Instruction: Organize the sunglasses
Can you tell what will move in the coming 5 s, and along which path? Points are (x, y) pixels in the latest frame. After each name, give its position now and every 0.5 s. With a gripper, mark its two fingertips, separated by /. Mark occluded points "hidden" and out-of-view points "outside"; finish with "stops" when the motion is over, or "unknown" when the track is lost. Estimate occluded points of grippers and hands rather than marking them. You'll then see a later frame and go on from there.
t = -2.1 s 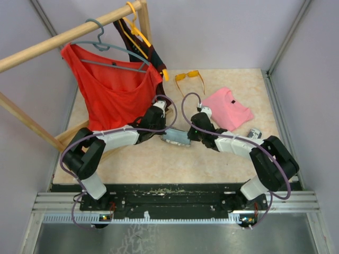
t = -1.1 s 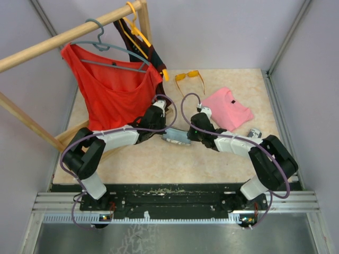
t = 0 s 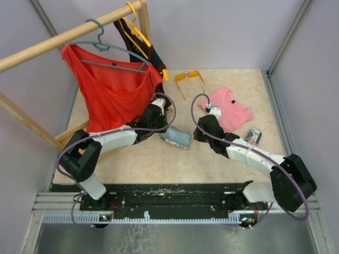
orange sunglasses: (190, 81) (190, 81) (190, 81) (190, 81) (191, 79) (194, 71) (202, 74) (203, 110) (210, 144) (218, 150) (218, 150)
robot's left gripper: (163, 125)/(167, 125) (159, 125)/(164, 126) (149, 134)/(155, 134) (141, 139)/(148, 139) (141, 140)/(148, 139) (140, 140)/(147, 140) (135, 136)/(143, 136) (138, 132)/(147, 131) (139, 136)/(148, 136) stops
robot's right gripper: (195, 132)/(198, 133) (198, 132)/(202, 132) (184, 97)/(191, 96) (177, 89)/(184, 87) (179, 92)/(181, 91) (181, 87)/(182, 87) (193, 75)/(193, 74) (192, 122)/(192, 122) (189, 160)/(189, 160) (206, 153)/(206, 153) (197, 151)/(202, 152)

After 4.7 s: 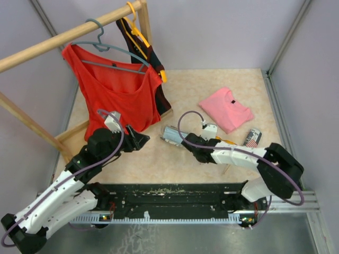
robot's right gripper: (202, 151)/(203, 151) (198, 146)/(204, 147) (215, 127)/(224, 125) (218, 139)/(226, 134) (220, 140)/(226, 137) (221, 141)/(225, 139) (221, 141)/(223, 140) stops

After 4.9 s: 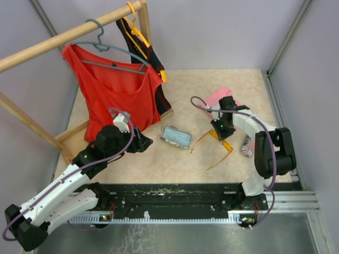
orange sunglasses: (215, 147) (213, 146) (216, 141) (217, 133) (214, 124) (215, 120) (215, 121) (211, 125) (209, 127) (210, 130) (211, 133)
robot's left gripper: (142, 140)/(152, 141) (142, 140)/(152, 140) (141, 140)/(152, 140) (140, 135)/(150, 136) (153, 133)/(163, 135) (185, 142)/(192, 145) (198, 135)/(198, 135) (204, 128)/(204, 128) (210, 127)/(210, 127) (209, 129)/(209, 129) (196, 98)/(196, 98)
robot's right gripper: (220, 140)/(222, 139) (220, 141)/(221, 141) (223, 137)/(223, 137) (233, 125)/(234, 125) (223, 125)/(224, 125) (226, 122)/(226, 122) (224, 124)/(224, 124) (219, 128)/(220, 128) (214, 129)/(215, 130) (217, 130)/(217, 130) (219, 136)/(220, 136)

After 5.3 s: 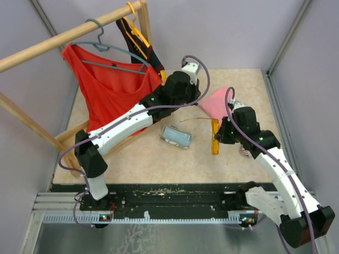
robot's left gripper: (200, 93)/(200, 93) (202, 109)/(202, 109) (205, 117)/(205, 117) (209, 121)/(209, 121) (208, 125)/(208, 125) (170, 133)/(179, 133) (166, 147)/(176, 140) (168, 147)/(177, 139) (169, 145)/(175, 139) (170, 143)/(174, 139) (171, 143)/(173, 140)
robot's right gripper: (216, 136)/(216, 136) (215, 134)/(215, 134) (215, 130)/(216, 130) (214, 129)/(215, 129) (214, 127)/(215, 127) (217, 129)/(217, 130) (216, 132)/(217, 132) stops

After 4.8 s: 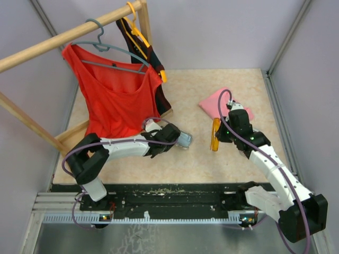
orange sunglasses: (215, 134) (214, 136) (206, 139) (194, 146) (183, 150) (177, 151) stops
patterned glasses case with light blue lining: (177, 138) (178, 141) (175, 145) (174, 150) (173, 152) stops
robot's left gripper: (171, 143)/(174, 140) (168, 144)/(170, 142) (166, 144)/(168, 143) (164, 148)/(167, 148) (164, 150)/(166, 150) (163, 150)/(167, 150) (163, 150)/(167, 150) stops
robot's right gripper: (217, 134)/(217, 134) (217, 135)/(217, 135) (207, 138)/(208, 138) (194, 146)/(194, 146) (182, 147)/(182, 147) (178, 150)/(178, 150) (174, 151)/(175, 151) (175, 151)/(176, 152) (176, 151)/(177, 151) (177, 150)/(180, 150) (182, 149)/(185, 149)

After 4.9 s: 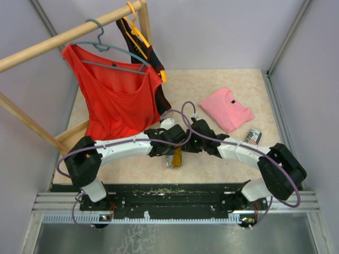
robot's left gripper: (165, 150)/(170, 150) (166, 150)/(170, 151) (167, 150)/(172, 151) (168, 151)/(173, 151) (169, 151)/(174, 152) (170, 151)/(177, 152) (171, 152)/(178, 153) (172, 152)/(179, 153) (178, 153)/(185, 154) (176, 153)/(185, 154) (152, 145)/(169, 146)
robot's right gripper: (181, 149)/(184, 149) (185, 147)/(186, 148) (188, 151)/(188, 151) (185, 152)/(185, 152) (185, 153)/(185, 153) (185, 153)/(185, 153) (184, 153)/(184, 153) (184, 153)/(184, 153) (182, 155)/(182, 155) (182, 154)/(183, 154) (194, 133)/(200, 133)

